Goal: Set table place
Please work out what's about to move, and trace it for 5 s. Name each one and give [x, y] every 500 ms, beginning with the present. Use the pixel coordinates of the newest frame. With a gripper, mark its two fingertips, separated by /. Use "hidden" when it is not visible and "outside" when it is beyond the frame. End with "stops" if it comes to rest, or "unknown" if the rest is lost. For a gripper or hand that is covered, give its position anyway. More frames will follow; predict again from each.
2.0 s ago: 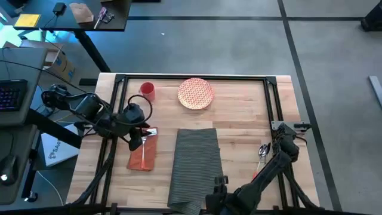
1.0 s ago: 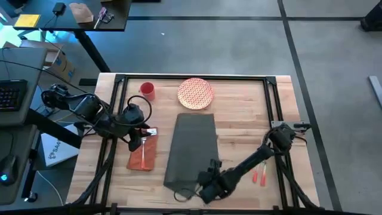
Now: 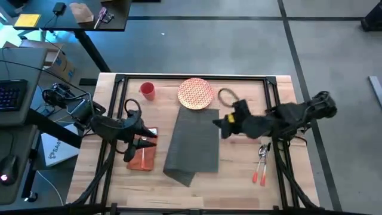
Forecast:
dark gray placemat: [193, 144] [194, 146] [195, 147] [196, 149] [191, 153] [211, 141] [218, 140] [214, 147] [212, 148] [209, 148] [206, 149]
left gripper: [156, 145]/[158, 137] [157, 147]/[158, 140] [158, 150]/[159, 142] [159, 153]/[159, 145] [155, 148]/[156, 140] [158, 146]/[159, 138] [178, 144]/[179, 137] [192, 147]/[194, 142] [191, 154]/[194, 149] [185, 161]/[189, 157] [180, 168]/[183, 164]
right gripper: [213, 121]/[214, 124] [211, 137]/[213, 139] [210, 153]/[212, 155] [208, 169]/[211, 170] [215, 143]/[216, 144] [231, 134]/[232, 136] [239, 143]/[241, 144] [243, 152]/[245, 153] [246, 152]/[249, 153] [247, 146]/[250, 147] [248, 140]/[251, 141]

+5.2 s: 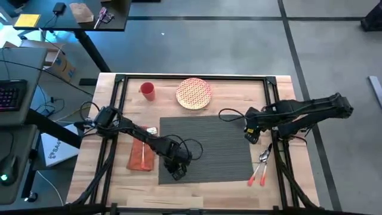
dark gray placemat: [205, 149] [202, 149] [200, 148] [198, 148] [197, 149] [200, 151] [201, 152] [198, 153] stops
red-handled spoon: [258, 168] [256, 168] [255, 169] [254, 169] [251, 171] [239, 166] [226, 156] [221, 157] [218, 157] stops
left gripper: [177, 171]/[181, 167] [179, 164]/[183, 160] [181, 157]/[185, 154] [183, 150]/[187, 147] [182, 153]/[187, 150] [185, 155]/[189, 151] [185, 156]/[189, 153] [182, 158]/[187, 155] [180, 154]/[185, 150] [180, 141]/[184, 136] [180, 128]/[184, 122]
right gripper: [248, 137]/[251, 139] [249, 146]/[254, 149] [249, 154]/[256, 159] [250, 163]/[258, 169] [249, 164]/[254, 167] [238, 160]/[241, 160] [224, 150]/[228, 151] [219, 150]/[223, 151] [214, 142]/[218, 143] [210, 119]/[214, 121] [207, 97]/[209, 100]

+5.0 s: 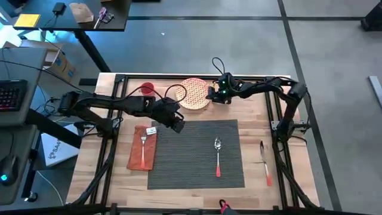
red patterned plate: [193, 94] [192, 94] [191, 98] [189, 135] [189, 151] stops
folded orange napkin: [143, 149] [143, 149] [143, 149] [143, 149] [143, 149] [143, 149] [143, 149] [143, 149] [143, 149] [146, 151] [153, 154]
red-handled fork: [143, 150] [143, 150] [143, 150] [143, 150] [143, 150] [143, 150] [143, 150] [143, 150] [143, 150] [147, 153] [153, 156]
left gripper: [180, 128]/[184, 122] [180, 128]/[184, 122] [173, 118]/[176, 115] [164, 111]/[166, 108] [158, 113]/[160, 110] [151, 120]/[154, 118] [146, 132]/[150, 128] [142, 142]/[151, 140] [141, 148]/[148, 148] [145, 151]/[150, 151] [151, 154]/[155, 154]
right gripper: [207, 97]/[209, 100] [204, 95]/[206, 98] [205, 95]/[206, 97] [202, 124]/[203, 126] [201, 138]/[202, 139] [199, 141]/[202, 143] [198, 137]/[200, 139] stops

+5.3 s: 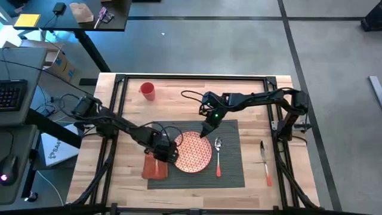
red cup: [147, 91] [147, 91] [147, 91] [147, 91] [147, 91] [153, 106] [158, 120] [161, 127] hidden [162, 127] [162, 127]
left gripper: [155, 156]/[159, 156] [156, 156]/[164, 156] [157, 125]/[166, 123] [153, 113]/[166, 108] [150, 102]/[165, 94] [151, 115]/[167, 110] [153, 127]/[169, 125] [155, 134]/[171, 134] [156, 133]/[171, 131] [157, 128]/[170, 121] [158, 126]/[169, 117]
right gripper: [199, 136]/[202, 138] [200, 137]/[202, 139] [204, 127]/[206, 128] [204, 122]/[206, 124] [204, 118]/[207, 119] [204, 119]/[206, 121] [203, 119]/[206, 121] [203, 118]/[205, 120] [208, 123]/[211, 125] [221, 135]/[225, 138] [239, 162]/[246, 167]

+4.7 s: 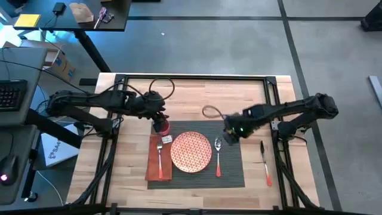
dark gray placemat: [196, 154] [196, 154] [196, 154] [196, 154] [196, 154] [196, 154] [196, 154] [196, 154] [193, 154] [189, 154] [186, 153]
red patterned plate: [191, 152] [191, 152] [191, 152] [191, 152] [191, 152] [191, 152] [191, 152] [191, 152] [188, 152] [185, 151] [181, 151]
red cup: [162, 127] [162, 127] [162, 127] [162, 127] [162, 127] [162, 127] [162, 127] [162, 127] [158, 127] [154, 127] [150, 127]
folded orange napkin: [159, 158] [159, 158] [159, 158] [159, 158] [159, 158] [159, 158] [159, 158] [159, 158] [156, 158] [153, 158] [150, 158]
red-handled fork: [160, 160] [160, 160] [160, 160] [160, 160] [160, 160] [160, 160] [160, 160] [160, 160] [157, 160] [154, 160] [150, 161]
red-handled spoon: [218, 157] [218, 157] [218, 157] [218, 157] [218, 157] [218, 157] [218, 157] [218, 157] [215, 156] [211, 156] [208, 155]
red-handled knife: [266, 163] [266, 163] [266, 163] [264, 164] [257, 164] [245, 158] [236, 156] [236, 156] [232, 156] [228, 155] [223, 155]
left gripper: [158, 126]/[169, 117] [159, 126]/[170, 117] [162, 125]/[173, 117] [164, 125]/[175, 117] stops
right gripper: [226, 140]/[231, 144] [247, 165]/[255, 169] [261, 169]/[269, 170] [261, 167]/[267, 167] [255, 165]/[259, 164] [244, 160]/[247, 160] [235, 155]/[238, 155] [235, 153]/[238, 154] [230, 152]/[234, 153] [226, 151]/[230, 152] [221, 150]/[226, 151]

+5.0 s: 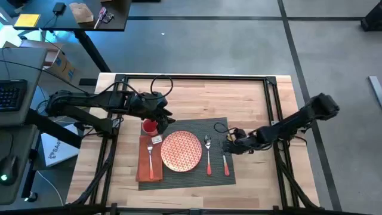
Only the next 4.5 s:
left gripper: [165, 127]/[175, 121] [161, 115]/[163, 111] [159, 104]/[157, 100] [158, 99]/[156, 96] [158, 99]/[156, 95] [156, 97]/[154, 93] [150, 99]/[148, 94] [149, 107]/[148, 101] [151, 118]/[151, 111] [151, 118]/[151, 111]
right gripper: [221, 150]/[226, 151] [237, 133]/[239, 134] [245, 123]/[246, 125] [243, 123]/[244, 125] stops

